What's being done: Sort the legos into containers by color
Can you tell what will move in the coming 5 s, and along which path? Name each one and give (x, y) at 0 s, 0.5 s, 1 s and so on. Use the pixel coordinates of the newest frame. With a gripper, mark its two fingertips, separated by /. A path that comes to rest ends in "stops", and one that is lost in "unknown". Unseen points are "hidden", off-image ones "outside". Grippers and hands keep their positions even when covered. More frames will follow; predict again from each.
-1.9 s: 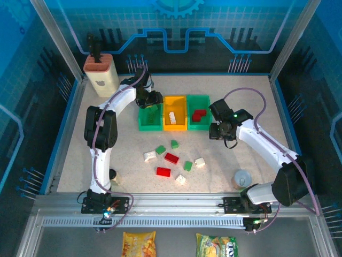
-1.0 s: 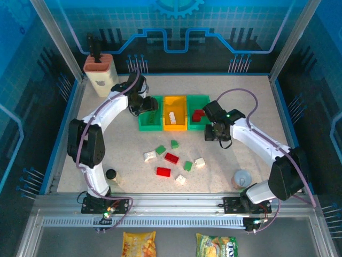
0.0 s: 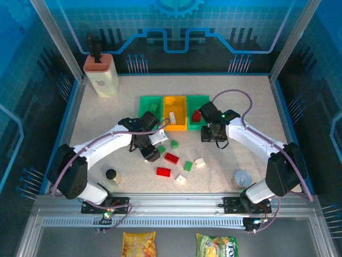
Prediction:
long white lego brick: (150, 156) hidden hidden hidden (150, 156) hidden hidden (175, 122) (177, 119) (178, 118) (178, 116)
robot's left gripper: (150, 148)/(156, 157) (147, 151)/(152, 161) (148, 154)/(152, 163) (150, 153)/(153, 159) (149, 153)/(152, 158) (157, 140)/(160, 145) (171, 123)/(174, 127) (174, 116)/(180, 117) (176, 117)/(182, 116) (176, 116)/(182, 114) (167, 115)/(174, 114)
robot's right gripper: (206, 138)/(215, 138) (207, 137)/(216, 137) (207, 137)/(217, 137) (209, 137)/(218, 137) (209, 137)/(219, 136) (211, 137)/(221, 136) (216, 139)/(226, 139) (218, 141)/(228, 141) (219, 142)/(229, 142) (218, 143)/(228, 143) (205, 150)/(215, 149)

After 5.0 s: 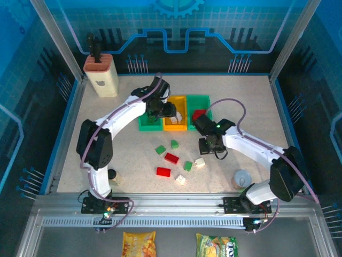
small white lego brick: (200, 162) (200, 162) (200, 162) (200, 162) (199, 162) hidden hidden hidden hidden (171, 121) (171, 121)
robot's left gripper: (166, 115)/(173, 114) (137, 114)/(145, 113) (133, 118)/(142, 119) stops
robot's right gripper: (205, 150)/(215, 149) (196, 161)/(207, 158) (196, 163)/(206, 160) (196, 164)/(205, 161) (196, 164)/(204, 161) (188, 152)/(196, 149) (177, 136)/(185, 133) (169, 123)/(177, 122) (164, 119)/(172, 120) stops

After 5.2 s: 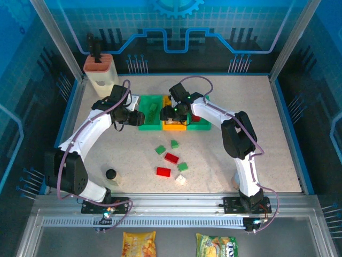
robot's right gripper: (163, 119)/(173, 120) (165, 119)/(176, 120) (169, 131)/(181, 129) (176, 158)/(188, 154) (177, 180)/(186, 171) (180, 185)/(187, 177) (182, 184)/(187, 178) (182, 182)/(187, 177) (183, 165)/(189, 161) (181, 137)/(187, 135) (173, 117)/(179, 116)

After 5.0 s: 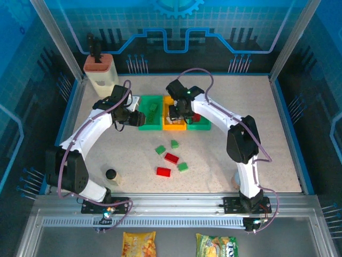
robot's right gripper: (174, 118)/(180, 117) (169, 109)/(175, 109) (166, 107)/(174, 107) (168, 105)/(177, 104) (168, 121)/(176, 118) (166, 140)/(173, 134) (170, 158)/(175, 149) (174, 164)/(179, 155) (176, 165)/(179, 158) (176, 164)/(179, 158) (176, 162)/(179, 156)

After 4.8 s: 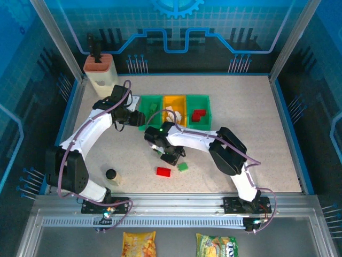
red lego brick: hidden hidden hidden (206, 132) (200, 120) (196, 110) (194, 109) (192, 109) stops
robot's left gripper: (135, 120)/(143, 121) (135, 120)/(143, 121) (135, 120)/(143, 121) (135, 120)/(143, 121) (135, 120)/(143, 121) (135, 121)/(143, 122) (135, 121)/(143, 122) (135, 121)/(143, 122) (142, 128)/(150, 130) (147, 146)/(157, 147) (148, 158)/(168, 160)
robot's right gripper: (175, 162)/(178, 157) (190, 163)/(194, 158) (204, 159)/(209, 155) (205, 140)/(211, 137) (198, 123)/(204, 122) (193, 112)/(199, 111) (191, 111)/(198, 111) (192, 111)/(199, 112) (196, 114)/(203, 115) (196, 118)/(204, 119) (197, 121)/(204, 121)

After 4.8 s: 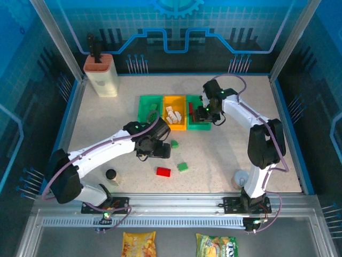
red lego brick: (164, 172) (164, 172) (164, 172) (166, 169) (172, 162) (181, 147) hidden (197, 119) stops
robot's left gripper: (147, 153)/(165, 155) (152, 163)/(172, 167) (154, 170)/(171, 174) (157, 170)/(170, 173) (166, 159)/(179, 162) (179, 136)/(192, 138) (192, 120)/(204, 120) (194, 118)/(205, 117) (193, 119)/(205, 118) (192, 118)/(206, 118) (192, 114)/(206, 114)
robot's right gripper: (197, 121)/(204, 121) (198, 121)/(206, 121) (200, 122)/(208, 123) (201, 123)/(208, 123) (203, 124)/(211, 124) (223, 122)/(230, 122) (227, 123)/(235, 123) (227, 123)/(235, 124) (227, 124)/(235, 125) (227, 124)/(235, 125) (223, 125)/(231, 126)

